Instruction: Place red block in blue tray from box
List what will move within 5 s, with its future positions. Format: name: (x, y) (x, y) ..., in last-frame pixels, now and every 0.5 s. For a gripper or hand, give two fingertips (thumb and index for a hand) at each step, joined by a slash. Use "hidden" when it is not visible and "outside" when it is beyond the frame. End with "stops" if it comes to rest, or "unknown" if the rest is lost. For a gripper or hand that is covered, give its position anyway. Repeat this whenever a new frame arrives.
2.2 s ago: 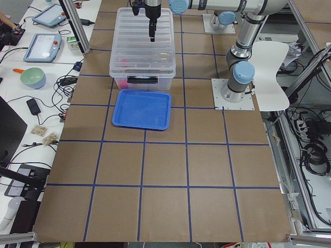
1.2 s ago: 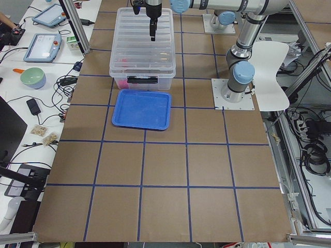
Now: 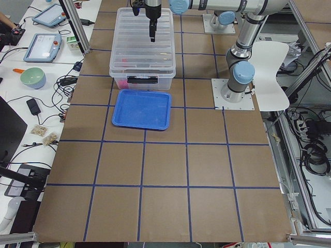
clear plastic box lid: (143, 40) (143, 40) (143, 40) (143, 37) (144, 34) (144, 31) (144, 27) (144, 24) (144, 22) stops
robot's right gripper: (149, 8)/(149, 1) (148, 10)/(149, 4) (148, 11)/(149, 4) (148, 10)/(149, 3) (147, 6)/outside (148, 4)/outside (148, 1)/outside outside outside outside outside

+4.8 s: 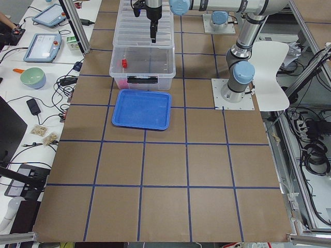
human hand: (17, 29)/(20, 28) (17, 29)/(20, 28) (17, 29)/(20, 28) (17, 29)/(20, 28) (17, 29)/(20, 28) (17, 29)/(20, 28) (17, 29)/(20, 28) (17, 29)/(20, 28) (12, 30)/(15, 30) (7, 31)/(11, 32) (9, 31)/(12, 32)
robot's left gripper: (154, 43)/(156, 33) (153, 54)/(155, 44) (153, 65)/(155, 55) (154, 69)/(156, 59) (153, 71)/(156, 61) (154, 74)/(156, 64) (154, 77)/(156, 68) (154, 79)/(156, 70) (155, 81)/(156, 72) (156, 77)/(156, 74) (155, 67)/(156, 64)

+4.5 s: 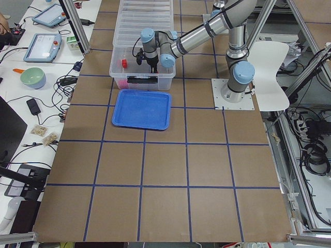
red block: (156, 73) (154, 74) (152, 74) (149, 77) (147, 91) (144, 105) (142, 112) stops
clear plastic box lid: (144, 20) (144, 20) (144, 20) (144, 20) (144, 20) (144, 20) (144, 22) (144, 27) (143, 32) (143, 36) (143, 40)
robot's left gripper: (156, 77)/(156, 74) (155, 67)/(156, 63) (152, 61)/(152, 57) (148, 83)/(149, 79) (143, 107)/(145, 102) (142, 113)/(144, 109) (140, 117)/(143, 110) (139, 114)/(143, 104) (142, 105)/(146, 94) (145, 78)/(150, 67) (151, 57)/(152, 47)
robot's right gripper: outside outside outside outside outside outside outside outside (149, 2)/outside (149, 6)/outside (149, 7)/(151, 1)

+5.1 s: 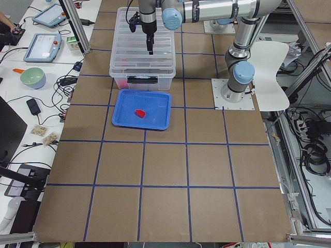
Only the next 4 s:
robot's left gripper: (151, 55)/(153, 45) (153, 47)/(154, 37) (154, 45)/(154, 34) stops
robot's right gripper: (149, 7)/(151, 1) (149, 8)/(151, 2) (148, 8)/(151, 1) outside outside outside stops

